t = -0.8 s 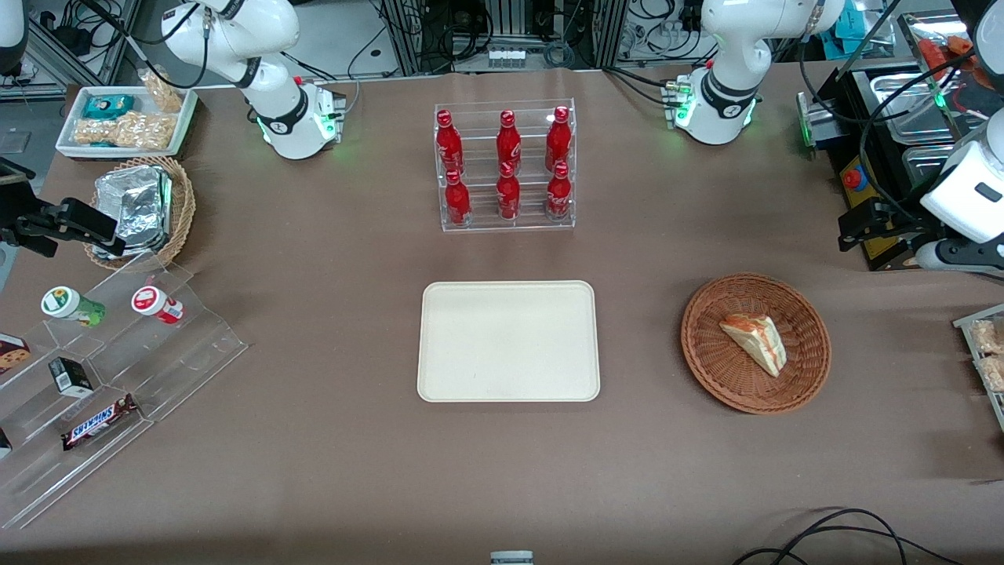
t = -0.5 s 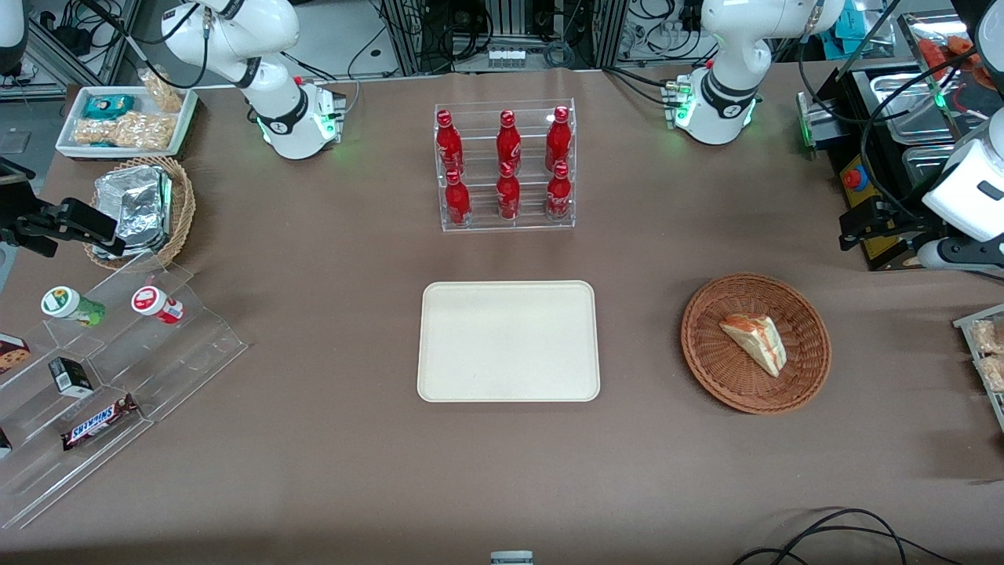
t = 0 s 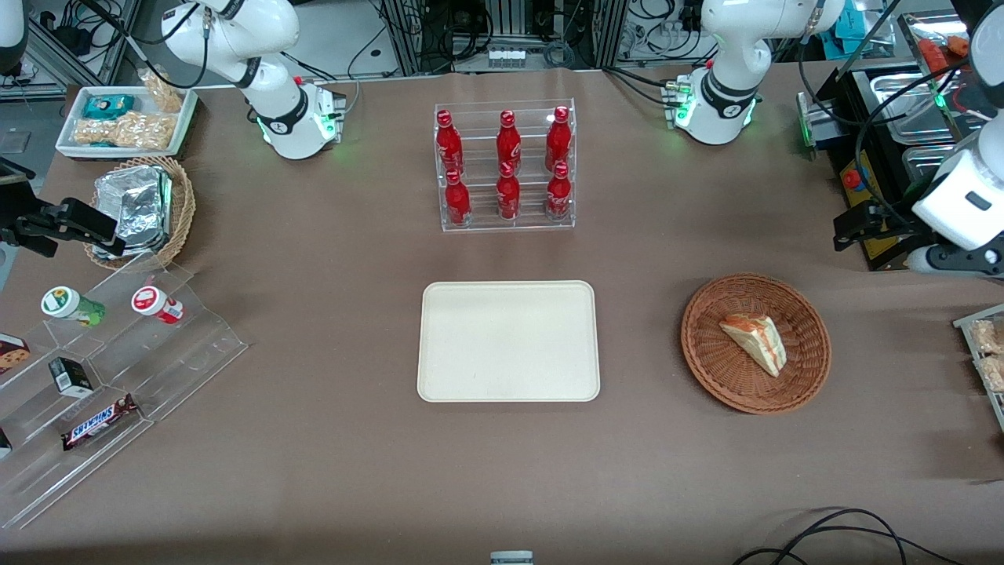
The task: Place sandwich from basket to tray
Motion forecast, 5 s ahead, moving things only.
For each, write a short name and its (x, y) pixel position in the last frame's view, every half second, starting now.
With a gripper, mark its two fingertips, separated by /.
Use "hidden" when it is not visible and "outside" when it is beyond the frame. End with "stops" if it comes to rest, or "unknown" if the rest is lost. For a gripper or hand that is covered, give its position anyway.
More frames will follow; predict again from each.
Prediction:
triangular sandwich: (756, 341) (756, 341) (756, 341) (756, 341) (761, 326) (674, 336) (572, 349) (513, 345) stops
gripper: (839, 245)/(903, 247) (792, 295)/(846, 294) (761, 335)/(800, 315) (747, 349)/(768, 317) (759, 322)/(767, 311) (702, 329)/(710, 324) (561, 324)/(568, 323) (508, 320)/(514, 319) (507, 330)/(522, 328) (502, 311)/(551, 305) (602, 310)/(652, 294)

